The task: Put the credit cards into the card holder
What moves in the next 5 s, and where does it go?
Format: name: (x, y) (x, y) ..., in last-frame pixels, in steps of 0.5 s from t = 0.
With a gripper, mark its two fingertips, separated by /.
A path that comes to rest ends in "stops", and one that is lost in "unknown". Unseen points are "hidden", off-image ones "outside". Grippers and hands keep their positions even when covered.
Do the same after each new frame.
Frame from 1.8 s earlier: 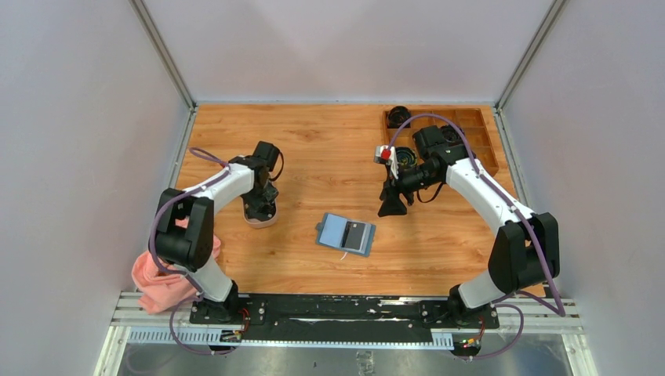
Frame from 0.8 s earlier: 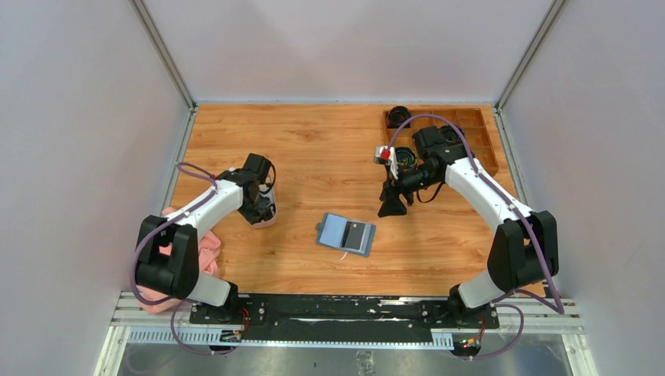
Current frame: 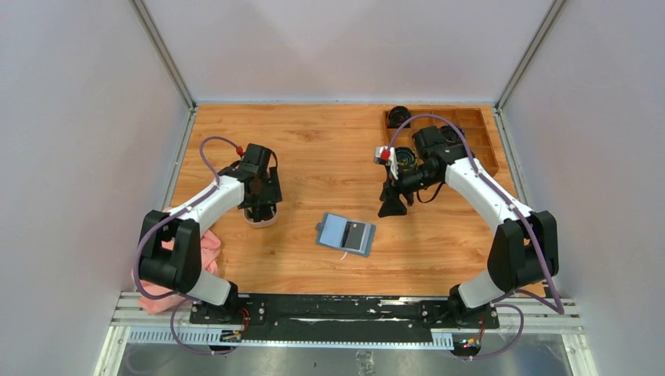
robot's left gripper: (250, 205)/(275, 199) (250, 202)/(270, 197) (241, 198)/(265, 191) (243, 208)/(265, 202) (243, 210)/(267, 201) (247, 209)/(264, 201) (248, 207)/(263, 201) (247, 202)/(262, 196) (247, 197)/(261, 191) (244, 189)/(258, 183) (248, 187)/(261, 182)
robot's right gripper: (379, 215)/(380, 200) (379, 214)/(381, 200) (380, 215)/(381, 201) (380, 216)/(381, 201) (380, 216)/(381, 202) (380, 217)/(381, 203) (380, 218)/(381, 204) (379, 218)/(380, 205) (367, 217)/(366, 204) (297, 200)/(299, 193) (271, 186)/(274, 185)

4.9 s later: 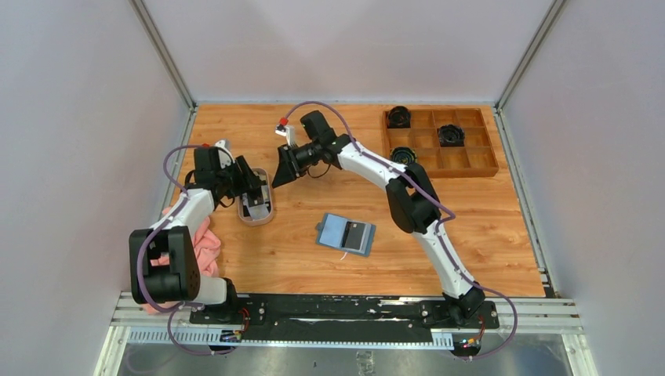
gold credit card: hidden hidden hidden hidden hidden (262, 184) (273, 174) (301, 184) (336, 204) (346, 214) (347, 216)
robot's left gripper: (248, 187)/(261, 182) (250, 187)/(262, 181) (251, 187)/(262, 181) (250, 189)/(262, 183) (246, 189)/(260, 181) (240, 188)/(258, 178) (235, 172)/(256, 164) (275, 179)/(290, 181) (322, 209)/(333, 227) (331, 214)/(341, 239) (341, 217)/(347, 233)
robot's right gripper: (272, 186)/(276, 185) (265, 190)/(269, 189) (265, 193)/(268, 192) (265, 194)/(265, 194) (264, 190)/(264, 190) (265, 190)/(265, 190) (276, 172)/(276, 172) (331, 188)/(331, 188) (354, 209)/(354, 209) (359, 218)/(359, 218) (360, 220)/(360, 220)

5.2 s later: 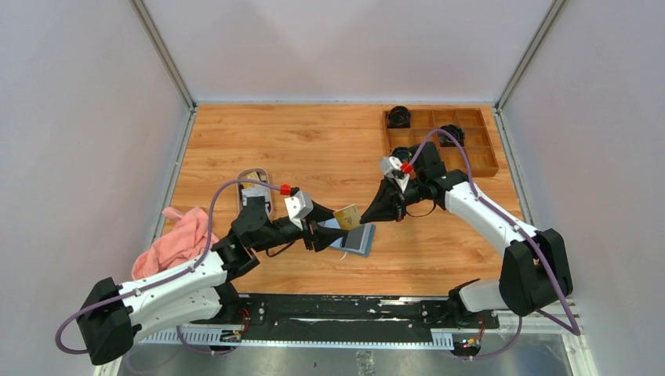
gold credit card: (348, 217) (343, 211) (339, 205) (341, 206) (343, 207) (343, 206) (343, 205) (341, 202) (339, 198) stops
robot's left gripper: (341, 214)/(348, 230) (350, 218)/(350, 218) (340, 204)/(340, 204) (346, 207)/(346, 207) (344, 205)/(348, 208) (347, 213)/(348, 215) (345, 206)/(345, 206) (343, 200)/(343, 200) (342, 200)/(342, 200) stops
robot's right gripper: (360, 220)/(360, 220) (359, 222)/(359, 222) (359, 222)/(355, 204) (347, 219)/(346, 205) (344, 219)/(344, 219) (346, 222)/(346, 222) (347, 222)/(344, 210) (345, 215)/(346, 206) (344, 212)/(345, 208) stops

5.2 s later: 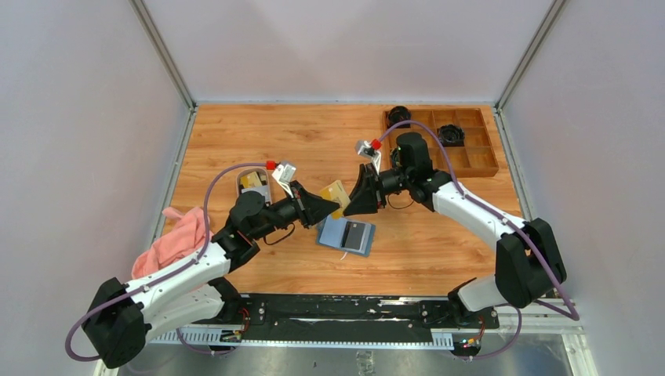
robot's right gripper: (343, 213)/(342, 208) (340, 213)/(340, 207) (340, 209)/(340, 209) (339, 215)/(339, 215) (340, 217)/(339, 208) (337, 208)/(337, 207) (340, 217)/(340, 216) (338, 215)/(337, 209) (336, 214)/(336, 214) (337, 221)/(337, 220) (354, 206)/(351, 194)

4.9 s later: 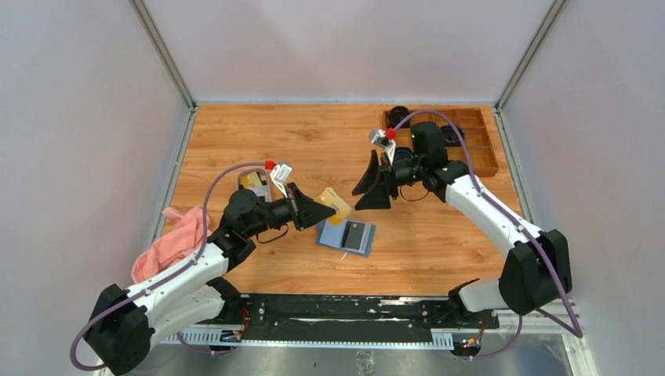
gold credit card: (335, 205) (334, 204) (334, 204) (333, 205) (333, 206) (324, 203) (314, 200) (267, 187) (256, 187) (257, 186) (275, 182)
robot's left gripper: (335, 209)/(335, 209) (336, 211)/(336, 211) (335, 208)/(335, 208) (334, 207)/(334, 207) (334, 209)/(334, 209) (332, 210)/(332, 210) (316, 203)/(316, 203) (266, 188)/(266, 188) (255, 190)/(255, 189) (247, 193)/(252, 187) (235, 189)/(244, 183)
robot's right gripper: (354, 207)/(351, 195) (348, 209)/(346, 201) (346, 209)/(346, 205) (346, 207)/(346, 205) (338, 209)/(338, 209) (338, 210)/(338, 210) (324, 203)/(324, 203) (273, 188)/(273, 188) (262, 190)/(262, 190) (263, 189)/(263, 189) (273, 180)/(273, 180)

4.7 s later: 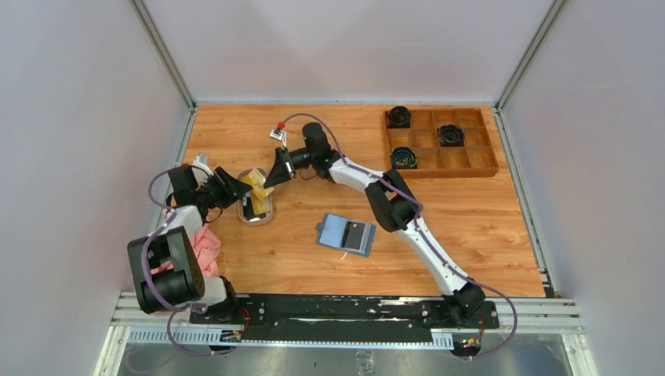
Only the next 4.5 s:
gold credit card: (258, 185) (292, 179) (348, 224) (359, 239) (358, 240) (359, 238) (356, 236) (354, 234) stops
robot's left gripper: (244, 193)/(250, 186) (234, 178)/(251, 174) (291, 209)/(305, 215) (301, 220)/(318, 222) (303, 226)/(321, 225) (309, 234)/(322, 233) (313, 238)/(323, 237) (318, 239)/(326, 238) (322, 240)/(329, 240) (325, 241)/(333, 241)
robot's right gripper: (264, 186)/(264, 186) (300, 182)/(300, 182) (368, 231)/(368, 231) (364, 242)/(364, 242) (363, 243)/(363, 243) (364, 241)/(364, 241) (358, 239)/(358, 239) stops

